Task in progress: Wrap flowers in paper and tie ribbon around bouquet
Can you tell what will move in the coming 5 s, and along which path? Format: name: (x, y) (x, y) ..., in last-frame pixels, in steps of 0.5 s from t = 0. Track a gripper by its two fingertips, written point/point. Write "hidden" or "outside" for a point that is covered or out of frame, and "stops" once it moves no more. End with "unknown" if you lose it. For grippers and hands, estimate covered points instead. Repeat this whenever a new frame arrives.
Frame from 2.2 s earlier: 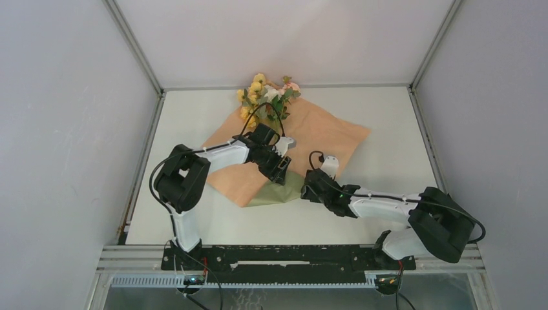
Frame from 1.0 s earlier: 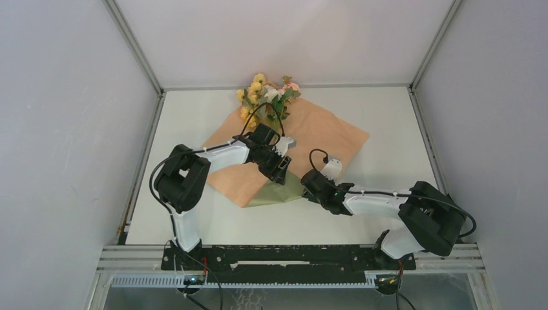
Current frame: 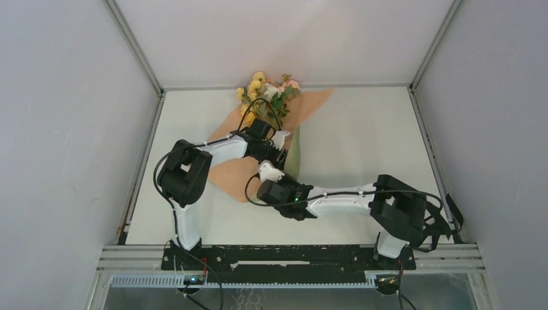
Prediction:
green and orange wrapping paper: (264, 147) (256, 149) (252, 151) stops
robot's left gripper: (277, 173)/(285, 178) (271, 170)/(279, 174) (246, 143)/(259, 145) (259, 151)/(266, 148) (256, 154)/(256, 154) (254, 160)/(254, 160) (254, 161)/(254, 161) (253, 162)/(253, 162) (252, 162)/(252, 162) (252, 162)/(252, 162) (230, 157)/(241, 154)
robot's right gripper: (294, 179)/(294, 179) (284, 190)/(284, 190) (282, 192)/(282, 192) (282, 192)/(282, 192) (278, 196)/(279, 191) (275, 188)/(277, 183) (283, 195)/(283, 195) (279, 177)/(279, 177) (300, 170)/(300, 170) (273, 173)/(273, 173) (267, 191)/(267, 191)

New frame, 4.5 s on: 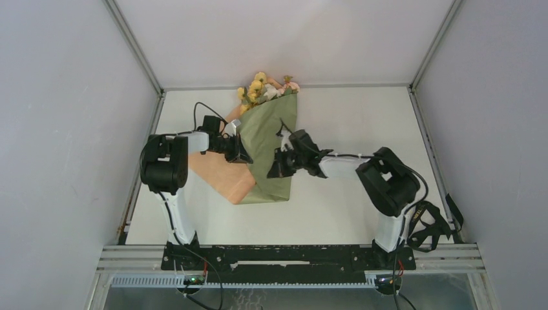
green and orange wrapping paper: (252, 152) (252, 152) (252, 152) (252, 152) (252, 152) (252, 152) (255, 150) (262, 146) (271, 144) stops
robot's left gripper: (252, 162)/(252, 162) (223, 156)/(234, 151) (203, 166)/(216, 154) (208, 178)/(219, 165) (211, 185)/(222, 170) (220, 184)/(227, 172) (226, 179)/(226, 179) (246, 162)/(246, 162) (276, 155)/(276, 155) (276, 165)/(276, 165) (283, 166)/(283, 166)
robot's right gripper: (269, 176)/(269, 176) (266, 191)/(266, 191) (265, 191)/(265, 191) (263, 193)/(263, 193) (263, 194)/(263, 194) (263, 193)/(263, 193) (264, 193)/(264, 193) (264, 192)/(264, 192) (265, 192)/(265, 192) (284, 173)/(286, 174) (277, 175)/(277, 176)

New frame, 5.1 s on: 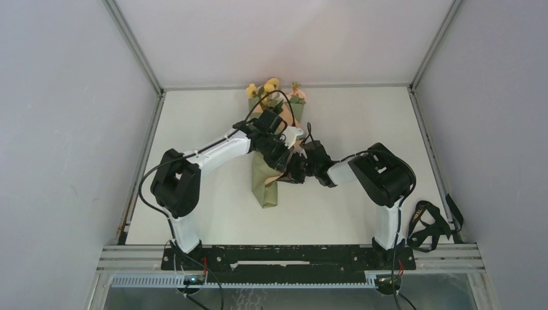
green and orange wrapping paper: (273, 146) (274, 152) (273, 153) (273, 153) (273, 153) (274, 153) (275, 154) (276, 158) stops
robot's left gripper: (285, 171)/(285, 171) (277, 185)/(277, 185) (277, 185)/(277, 185) (276, 185)/(276, 185) (275, 184)/(276, 186) (280, 172)/(282, 184) (266, 185)/(267, 187) (273, 219)/(273, 223) (279, 185)/(279, 189) (281, 208)/(280, 214) (281, 209)/(280, 214)
robot's right gripper: (275, 178)/(276, 178) (295, 168)/(296, 168) (297, 103)/(313, 106) (276, 134)/(293, 133) (293, 138)/(293, 138) (300, 136)/(300, 136) (301, 136)/(301, 136) (300, 138)/(300, 138) (298, 138)/(298, 138) (309, 111)/(330, 109) (310, 98)/(325, 99)

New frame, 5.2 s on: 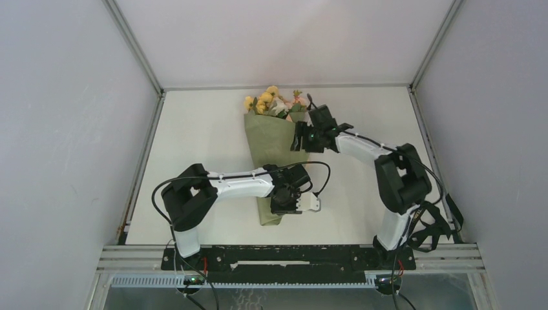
green and orange wrapping paper: (276, 158) (275, 158) (274, 160) (271, 162) (270, 163) (268, 161) (267, 158) (265, 155) (266, 155) stops
black ribbon: (432, 224) (432, 224) (432, 224) (432, 224) (432, 224) (432, 224) (432, 224) (432, 224) (432, 224) (432, 224) (427, 213)
robot's left gripper: (281, 209)/(280, 214) (281, 208)/(280, 215) (281, 182)/(282, 195) (252, 169)/(261, 170) (253, 170)/(262, 171) (261, 161)/(274, 179) (255, 161)/(266, 182) (255, 169)/(257, 173) (257, 172)/(257, 172) stops
robot's right gripper: (293, 148)/(307, 149) (285, 149)/(303, 153) (279, 145)/(293, 151) (274, 148)/(287, 155) (272, 161)/(272, 161) (266, 156)/(266, 156) (264, 150)/(264, 150) (265, 155)/(265, 155) (279, 157)/(289, 162) (370, 142)/(387, 156) (425, 194)/(429, 215)

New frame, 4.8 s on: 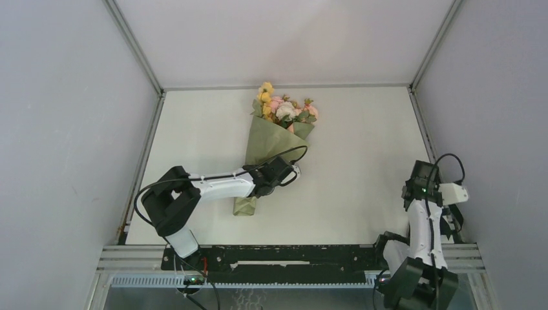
black ribbon: (432, 224) (416, 187) (400, 150) (381, 127) (345, 166) (332, 191) (332, 193) (332, 195) (332, 190) (332, 185) (326, 190)
robot's left gripper: (259, 175)/(259, 175) (259, 177)/(259, 177) (259, 177)/(259, 177) (259, 177)/(259, 177) (259, 178)/(259, 178) (258, 179)/(258, 179) (257, 179)/(257, 179) (256, 180)/(256, 180) (254, 180)/(254, 180) (254, 179)/(254, 179) (247, 169)/(247, 169)
robot's right gripper: (417, 191)/(423, 212) (418, 197)/(421, 207) (423, 165)/(423, 165) (391, 111)/(391, 111) (333, 159)/(333, 159) (317, 193)/(325, 194) (311, 179)/(318, 181) (288, 202)/(296, 204) (298, 204)/(298, 204) (314, 163)/(314, 163) (271, 180)/(271, 180)

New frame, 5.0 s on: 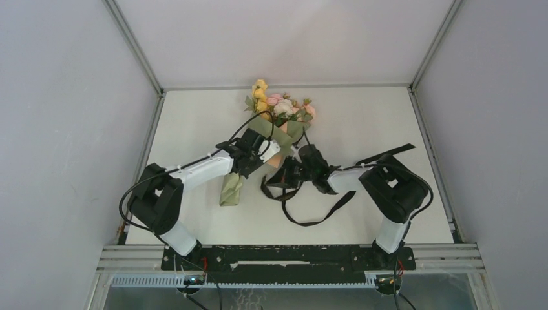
bunch of artificial flowers: (273, 117) (272, 118) (273, 119) (273, 119) (275, 118) (276, 117) (277, 116) (277, 116) (280, 114) (284, 113) (286, 114)
green and orange wrapping paper: (260, 152) (260, 152) (262, 152) (263, 153) (266, 155) (270, 157) (270, 157) (270, 157) (273, 153) (278, 150) (282, 152)
black ribbon: (325, 191) (324, 194) (322, 193) (321, 192) (321, 192) (321, 192) (321, 192) (321, 192) (322, 198) (317, 199) (305, 194)
robot's left gripper: (247, 169)/(247, 169) (247, 170)/(247, 170) (249, 171)/(249, 171) (252, 173)/(252, 173) (266, 183)/(268, 198) (274, 205)/(272, 222) (274, 202)/(274, 212) (274, 206)/(274, 206) (269, 237)/(269, 237) (230, 238)/(230, 238) (210, 212)/(210, 212)
robot's right gripper: (268, 182)/(268, 182) (267, 177)/(275, 183) (276, 154)/(284, 171) (268, 145)/(273, 157) (272, 153)/(272, 153) (275, 150)/(275, 150) (276, 153)/(276, 153) (277, 153)/(277, 153) (281, 151)/(281, 151) (287, 143)/(287, 143) (290, 139)/(290, 139)

